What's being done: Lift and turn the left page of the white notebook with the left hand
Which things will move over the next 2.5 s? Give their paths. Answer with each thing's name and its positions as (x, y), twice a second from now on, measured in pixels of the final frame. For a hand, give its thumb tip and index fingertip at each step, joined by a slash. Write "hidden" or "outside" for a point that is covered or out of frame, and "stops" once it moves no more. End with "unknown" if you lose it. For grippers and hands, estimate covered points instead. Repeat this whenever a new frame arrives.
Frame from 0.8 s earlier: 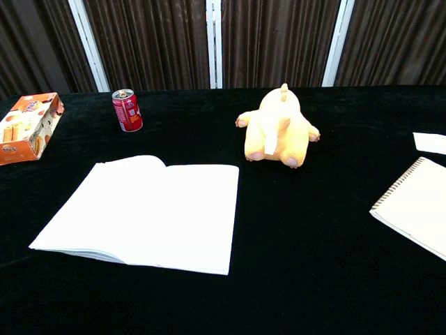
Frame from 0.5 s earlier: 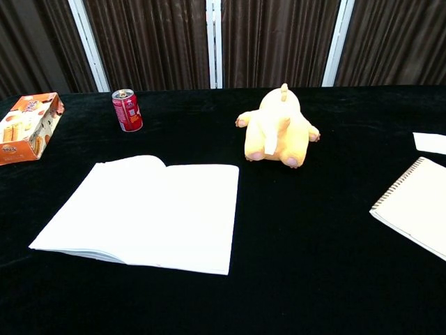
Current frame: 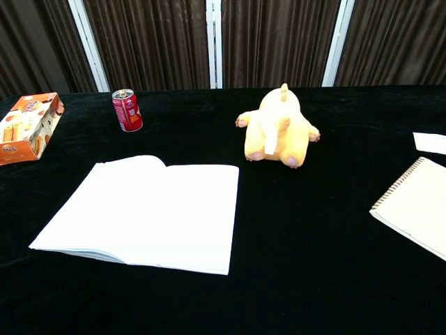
white open notebook: (146, 214) (146, 214) (146, 214) (146, 214) (151, 206) (163, 196)
left robot hand: outside outside outside (62, 255)/(95, 172) (72, 231)/(106, 166) (90, 190)/(126, 114)

